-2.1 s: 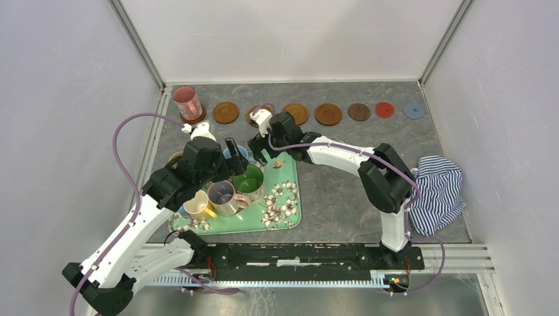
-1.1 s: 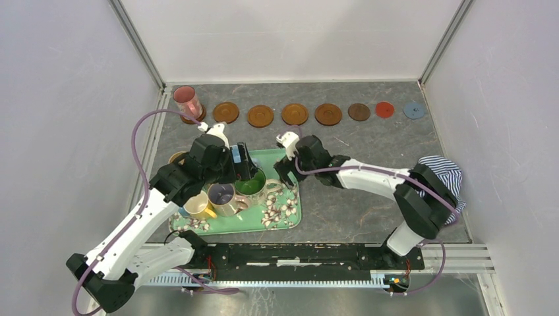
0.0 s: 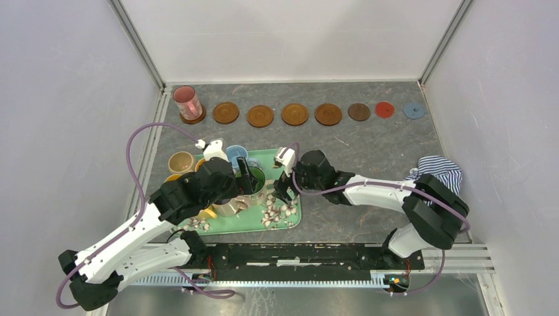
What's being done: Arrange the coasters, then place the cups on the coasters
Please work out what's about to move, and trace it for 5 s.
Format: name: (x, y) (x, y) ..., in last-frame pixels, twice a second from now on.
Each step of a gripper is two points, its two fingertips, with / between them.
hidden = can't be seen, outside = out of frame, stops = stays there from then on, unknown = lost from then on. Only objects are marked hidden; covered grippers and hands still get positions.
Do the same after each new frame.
cream mug with green interior: (253, 186) (253, 186) (253, 186) (255, 185) (258, 183) (261, 181) (262, 180) (262, 180) (261, 180) (269, 173) (277, 155)
robot's left gripper: (232, 184)/(256, 180) (230, 180)/(255, 175) (231, 179)/(256, 174) (232, 178)/(257, 173) (231, 177)/(256, 172) (228, 174)/(253, 170) (224, 171)/(249, 168) (224, 170)/(250, 167) stops
robot's right gripper: (272, 195)/(282, 175) (265, 197)/(272, 178) (269, 193)/(274, 181) (276, 184)/(278, 180) (284, 182)/(287, 179) (277, 188)/(284, 180) (272, 191)/(279, 180) (271, 194)/(275, 187) (274, 191)/(277, 188) (281, 185)/(284, 182) (290, 163)/(293, 160)

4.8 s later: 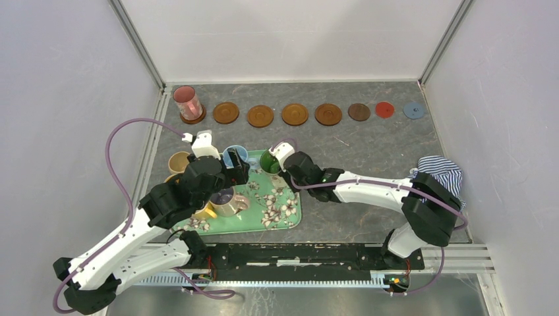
cream mug with green interior: (273, 168) (281, 139) (288, 110) (290, 101) (291, 101) (292, 104) stops
robot's left gripper: (222, 168)/(248, 165) (222, 166)/(248, 163) (221, 166)/(247, 163) (220, 166)/(246, 163) (220, 167)/(246, 164) (221, 167)/(247, 164) (221, 167)/(247, 164) (221, 167)/(248, 165) (221, 169)/(248, 167) (222, 183)/(246, 175) (232, 203)/(254, 188)
robot's right gripper: (287, 179)/(290, 176) (294, 135)/(298, 133) (296, 115)/(300, 113) (297, 113)/(301, 112) (297, 112)/(301, 111) (298, 115)/(301, 114) (297, 115)/(301, 114) (297, 114)/(303, 112) (288, 105)/(309, 99) (294, 111)/(317, 104) (300, 144)/(321, 136)

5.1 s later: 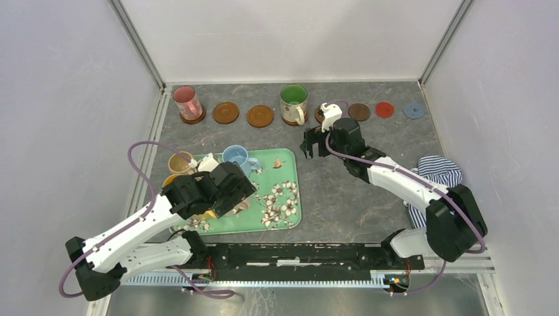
pale pink mug with purple interior: (226, 198) hidden hidden hidden hidden hidden hidden hidden (256, 192) stops
robot's left gripper: (233, 205)/(254, 189) (231, 210)/(250, 191) (232, 212)/(246, 194) (240, 207)/(247, 200) (241, 211)/(251, 201) (234, 207)/(243, 198) (242, 206)/(246, 202) (262, 206)/(268, 203) (254, 208)/(265, 205) (254, 208)/(267, 205) (258, 205)/(264, 204)

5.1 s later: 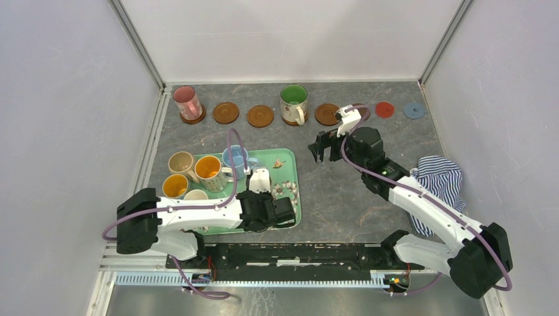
pale pink mug with purple interior: (260, 189) (271, 167) (246, 119) hidden hidden hidden hidden hidden hidden (221, 103) (221, 103)
robot's left gripper: (259, 203)/(265, 203) (269, 185)/(275, 185) (247, 137)/(253, 136) (231, 119)/(236, 118) (227, 113)/(231, 112) (226, 113)/(230, 112) (224, 113)/(229, 111) (223, 114)/(228, 112) (223, 113)/(230, 111) (216, 106)/(230, 101) (222, 113)/(244, 106)
robot's right gripper: (309, 145)/(331, 136) (314, 135)/(338, 127) (320, 130)/(345, 123) (321, 129)/(346, 122) (325, 131)/(351, 123) (326, 131)/(352, 123) (326, 132)/(352, 123) (324, 133)/(350, 124) (324, 134)/(349, 125) (321, 137)/(346, 128) (316, 143)/(340, 133)

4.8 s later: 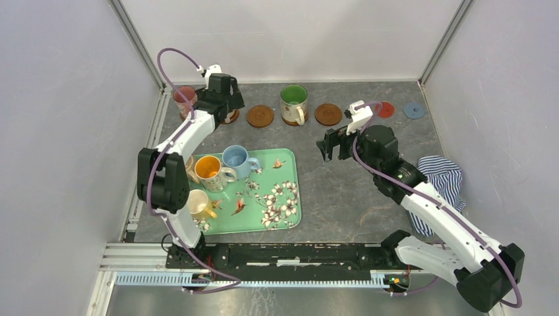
robot's left gripper: (215, 108)/(237, 101) (239, 132)/(263, 123) (252, 156)/(273, 142) (244, 169)/(259, 150) (242, 169)/(251, 152) (247, 167)/(251, 160) (251, 167)/(254, 163) (264, 178)/(268, 175) (257, 185)/(264, 182) (257, 187)/(263, 185) (258, 182)/(262, 180)
robot's right gripper: (317, 142)/(341, 131) (316, 143)/(340, 133) (326, 138)/(352, 130) (331, 136)/(357, 129) (331, 137)/(357, 129) (330, 138)/(357, 131) (329, 140)/(355, 133) stops

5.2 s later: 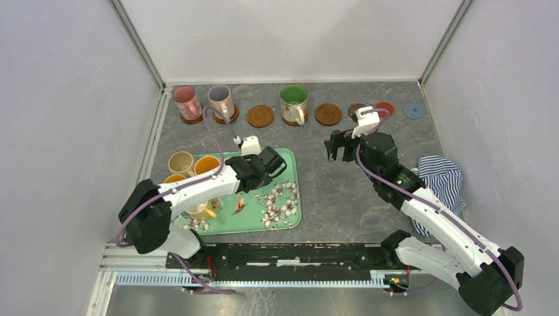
robot's left gripper: (258, 179)/(262, 177) (255, 164)/(260, 163) (254, 130)/(258, 129) (255, 123)/(259, 123) (259, 119)/(263, 119) (254, 117)/(259, 117) (255, 120)/(259, 120) (257, 124)/(261, 123) (258, 121)/(262, 121) (255, 118)/(259, 118) (254, 118)/(260, 118)

